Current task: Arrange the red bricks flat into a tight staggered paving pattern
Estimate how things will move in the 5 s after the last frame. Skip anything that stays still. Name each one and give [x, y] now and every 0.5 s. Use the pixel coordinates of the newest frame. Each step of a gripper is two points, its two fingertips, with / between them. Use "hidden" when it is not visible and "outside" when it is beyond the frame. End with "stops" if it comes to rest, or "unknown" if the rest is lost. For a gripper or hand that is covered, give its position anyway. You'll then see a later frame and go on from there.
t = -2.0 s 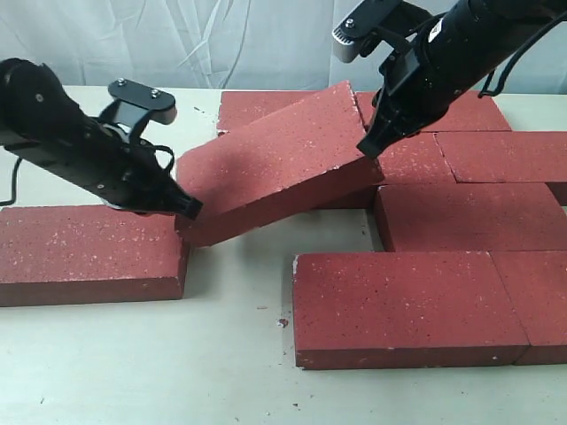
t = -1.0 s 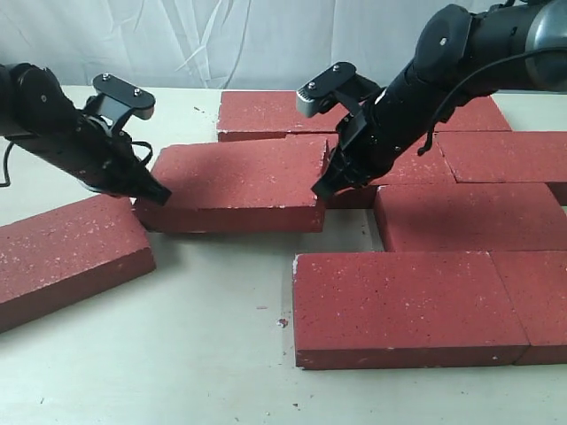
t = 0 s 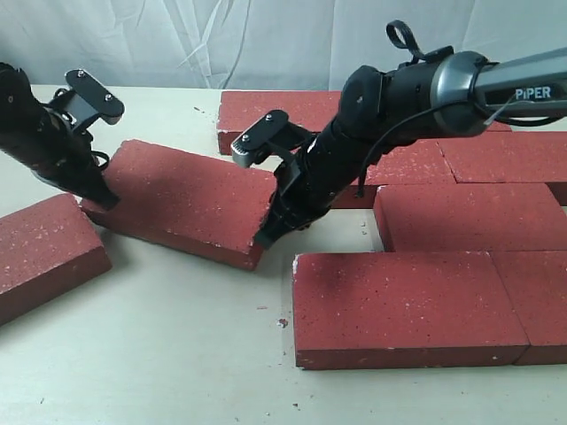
red brick: [182, 204] [180, 206] [179, 209] [180, 206] [183, 208] [198, 217] [202, 224] [201, 224] [193, 218] [189, 221] [198, 226]
robot's left gripper: [102, 185]/[102, 185] [96, 178]/[96, 178] [96, 157]/[96, 157] [99, 162]/[99, 162] [98, 179]/[99, 179] [115, 187]/[115, 187] [113, 178]/[113, 178] [118, 180]/[118, 180] [119, 198]/[119, 198] [110, 211]/[110, 211] [113, 219]/[113, 219]
robot's right gripper: [269, 230]/[269, 230] [274, 206]/[274, 206] [264, 216]/[264, 216] [255, 152]/[255, 152] [242, 212]/[242, 212] [258, 236]/[258, 236] [293, 231]/[293, 231] [308, 235]/[308, 235] [290, 211]/[290, 211] [291, 212]/[291, 212] [313, 202]/[313, 202]

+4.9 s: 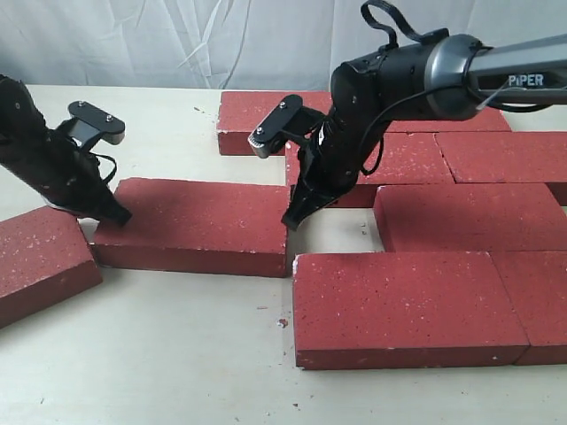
red brick: [193, 226] [215, 228] [231, 227] [237, 228] [263, 230] [289, 232] stops
robot's left gripper: [112, 216]/[112, 216] [131, 219]/[131, 219] [147, 214]/[147, 214] [156, 226]/[157, 226] [189, 234]/[189, 234] [198, 236]/[198, 236] [207, 234]/[207, 235] [184, 232]/[184, 232] [117, 183]/[118, 183] [16, 218]/[16, 218] outside
robot's right gripper: [311, 206]/[311, 206] [287, 209]/[287, 209] [326, 175]/[326, 175] [405, 136]/[405, 136] [405, 135]/[405, 135] [405, 134]/[405, 134] [405, 134]/[405, 134] [405, 132]/[405, 132] stops

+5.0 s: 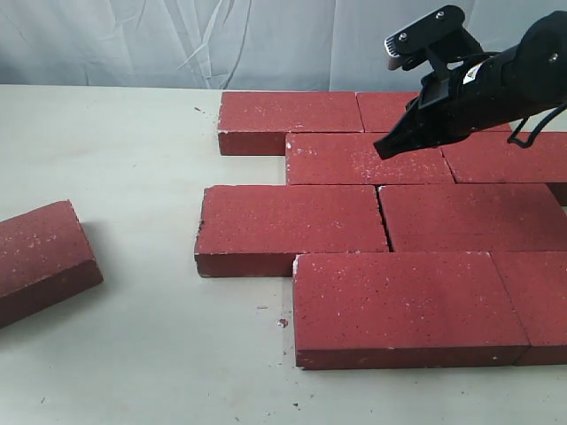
red brick: [2, 269] [2, 269] [7, 262] [12, 253] [26, 246] [91, 211] [91, 211] [91, 211] [91, 211] [95, 208] [96, 185]
robot's left gripper: outside outside outside outside outside outside outside outside outside [6, 225]/[6, 225] [8, 195]/[8, 195]
robot's right gripper: [402, 130]/[402, 130] [402, 130]/[402, 130] [401, 130]/[401, 130] [398, 138]/[398, 138] [396, 137]/[396, 137] [394, 136]/[394, 136] [312, 82]/[312, 82] [248, 116]/[248, 116] [197, 155]/[197, 155] [183, 171]/[183, 171] [184, 151]/[184, 151]

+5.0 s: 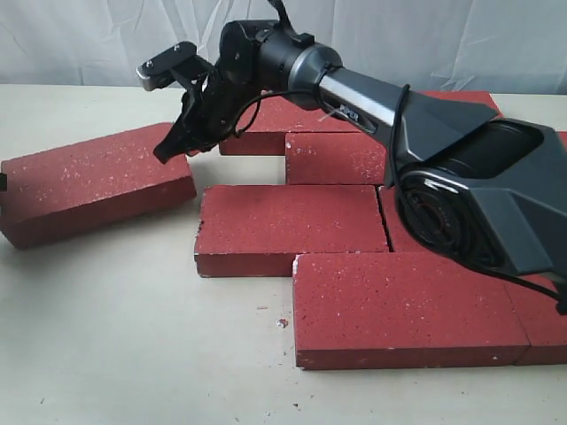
red brick: [96, 185] [109, 166] [114, 170] [118, 173] [122, 176] [122, 177] [121, 178] [120, 179] [120, 179] [120, 176] [120, 174]
robot's left gripper: [8, 195]/[8, 195] [23, 168]/[23, 168] [33, 173]/[34, 173] [39, 157]/[39, 157] [47, 168]/[47, 168] [29, 166]/[30, 166] outside outside [28, 184]/[28, 184] [45, 172]/[46, 172] [44, 170]/[45, 170]
robot's right gripper: [184, 151]/[184, 151] [199, 149]/[199, 149] [201, 153]/[201, 153] [213, 160]/[213, 160] [218, 163]/[218, 163] [222, 144]/[222, 144] [214, 163]/[214, 163] [146, 176]/[146, 176] [151, 223]/[151, 223] [151, 200]/[151, 200] [166, 159]/[166, 159]

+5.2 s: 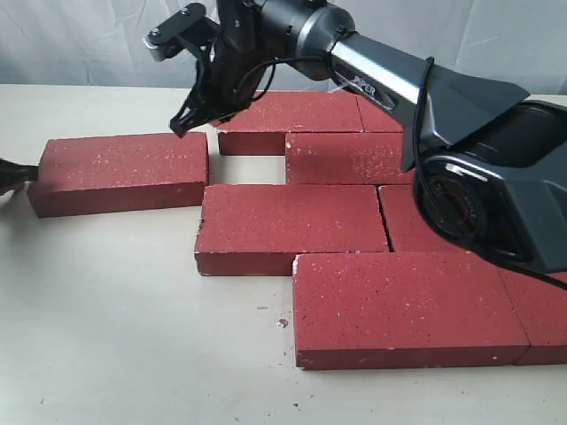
red brick: [120, 174] [134, 173] [148, 173] [161, 173] [175, 173] [190, 173] [204, 173] stops
robot's left gripper: [25, 180]/[26, 180] [43, 175]/[43, 175] [59, 173]/[59, 173] [89, 168]/[89, 168] [116, 166]/[116, 167] [130, 168]/[130, 168] [117, 172]/[117, 172] [94, 128]/[95, 128] [132, 115]/[133, 115] [33, 123]/[34, 124] outside
robot's right gripper: [208, 123]/[208, 123] [221, 160]/[221, 160] [215, 167]/[215, 167] [271, 135]/[271, 135] [310, 121]/[310, 121] [352, 152]/[352, 152] [346, 146]/[346, 146] [315, 129]/[315, 129] [332, 115]/[332, 115] [504, 119]/[504, 119] outside

